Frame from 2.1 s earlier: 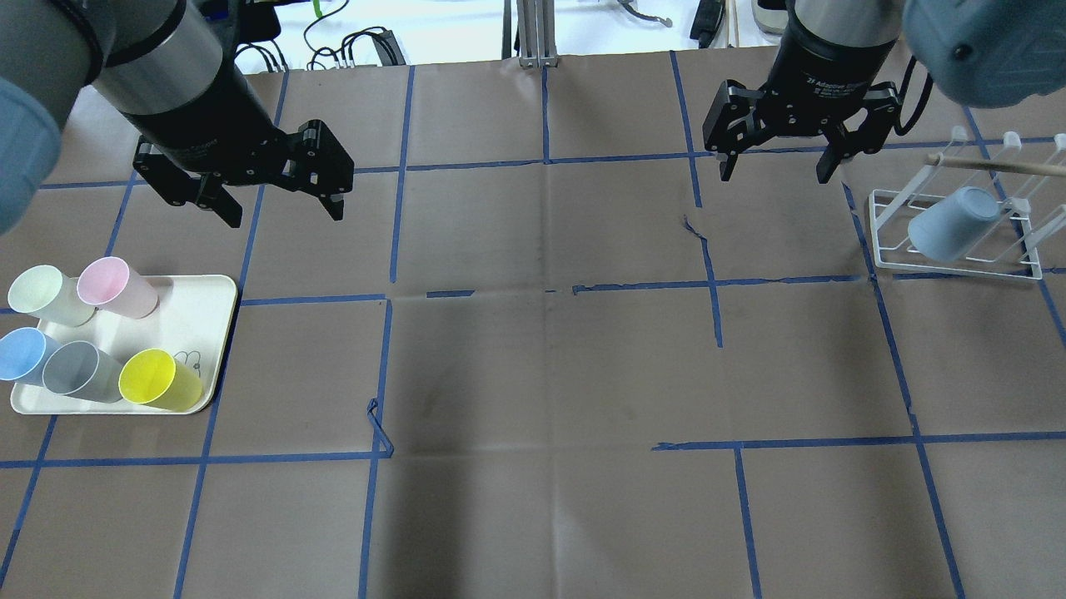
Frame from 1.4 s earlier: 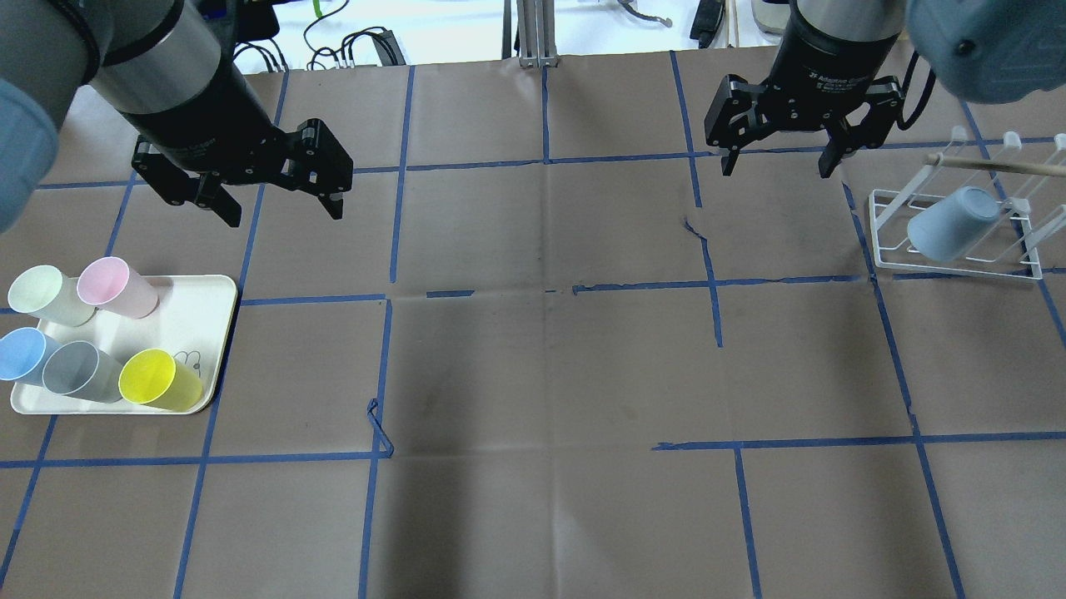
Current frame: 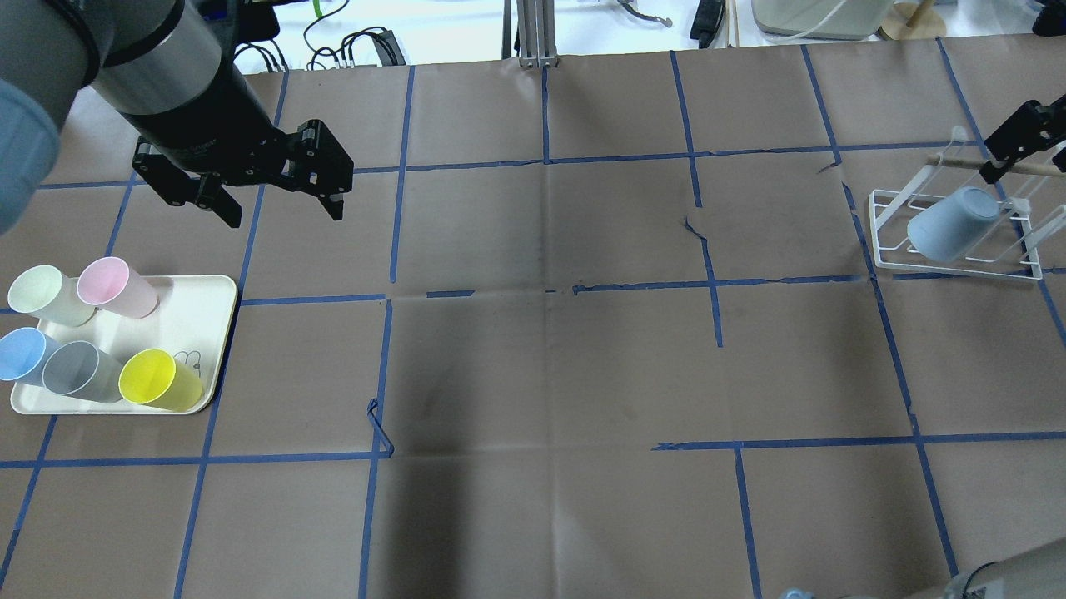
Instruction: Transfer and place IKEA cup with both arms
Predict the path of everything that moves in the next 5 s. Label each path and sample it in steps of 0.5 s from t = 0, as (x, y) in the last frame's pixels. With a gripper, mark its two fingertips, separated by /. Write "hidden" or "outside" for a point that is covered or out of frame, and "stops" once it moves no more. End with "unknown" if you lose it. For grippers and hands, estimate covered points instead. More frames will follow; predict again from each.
light blue cup: (953, 223) (953, 223) (953, 223) (954, 226) (950, 225) (947, 222) (959, 211) (975, 198) (977, 188) (915, 180) (769, 163)
robot's left gripper: (243, 219)/(335, 212) (244, 220)/(336, 212) (246, 220)/(338, 212) (246, 220)/(338, 212) (246, 220)/(338, 212) (246, 219)/(338, 212) (246, 219)/(338, 211) (245, 219)/(337, 211) (245, 219)/(337, 211) (242, 221)/(329, 206) (250, 250)/(312, 226)
robot's right gripper: (988, 175)/(1057, 164) (953, 213)/(1018, 205) (941, 222)/(1004, 214) (933, 228)/(995, 220) (937, 226)/(989, 220) (941, 224)/(986, 219) (955, 207)/(1000, 202) (969, 199)/(1016, 194) (1000, 185)/(1051, 181) (926, 183)/(963, 192) (789, 158)/(803, 188)

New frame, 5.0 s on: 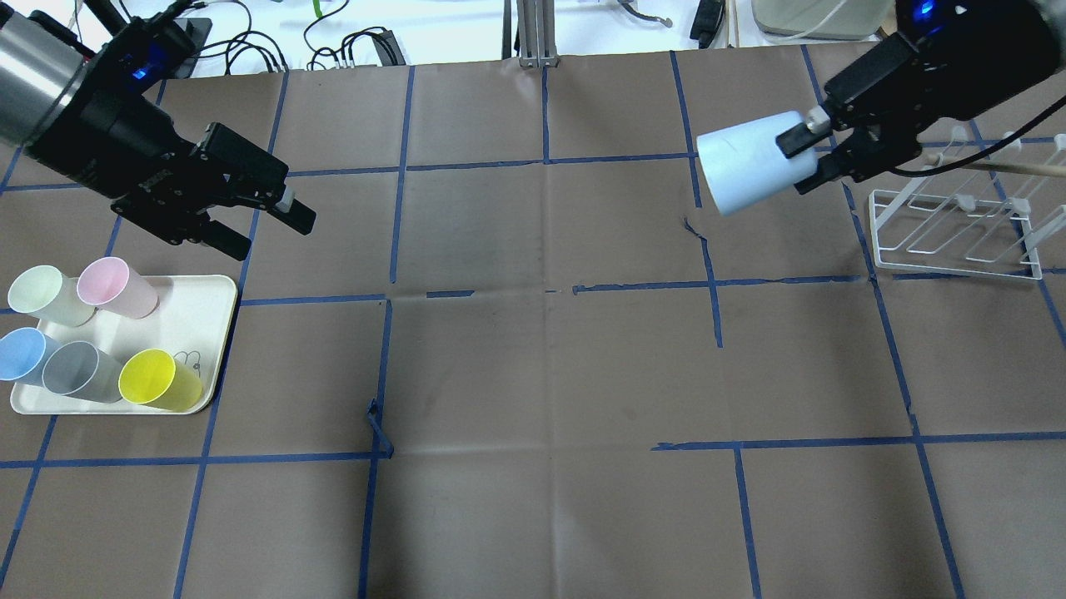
light blue cup: (756, 161) (603, 141) (486, 144) (444, 150) (440, 155) (440, 155) (440, 155) (439, 155) (437, 153) (432, 166) (395, 214)
robot's left gripper: (251, 252)/(310, 227) (271, 265)/(286, 231) (266, 254)/(239, 215) (325, 185)/(297, 125) (368, 149)/(344, 77) (401, 154)/(384, 90) (412, 141)/(406, 115) (411, 129)/(410, 127) (410, 127)/(410, 125) (408, 125)/(407, 123) (387, 211)/(387, 210)
robot's right gripper: (775, 151)/(788, 184) (618, 128)/(625, 176) (491, 137)/(502, 186) (461, 148)/(473, 196) (459, 151)/(472, 200) (460, 152)/(473, 200) (460, 152)/(472, 200) (461, 149)/(473, 197) (482, 124)/(497, 199) (576, 121)/(590, 193) (641, 134)/(689, 187)

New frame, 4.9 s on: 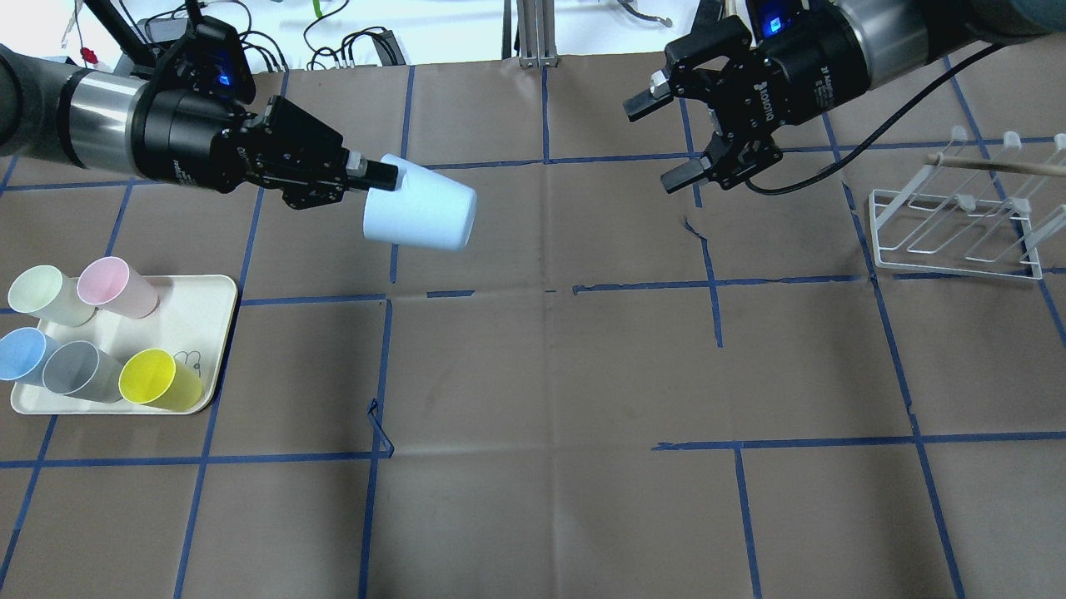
light blue cup: (420, 205) (326, 241) (233, 278) (180, 274) (170, 292) (174, 305) (178, 311) stops
robot's left gripper: (398, 181)/(397, 180) (341, 262)/(342, 262) (250, 263)/(251, 263) (198, 258)/(200, 258) (190, 279)/(192, 279) (193, 293)/(195, 293) (189, 298)/(200, 297) (158, 293)/(207, 293) (150, 271)/(218, 269) (209, 222)/(286, 218) (266, 205)/(349, 210)
robot's right gripper: (627, 122)/(662, 186) (685, 162)/(759, 183) (695, 175)/(780, 174) (697, 189)/(782, 187) (717, 181)/(806, 180) (740, 169)/(830, 169) stops

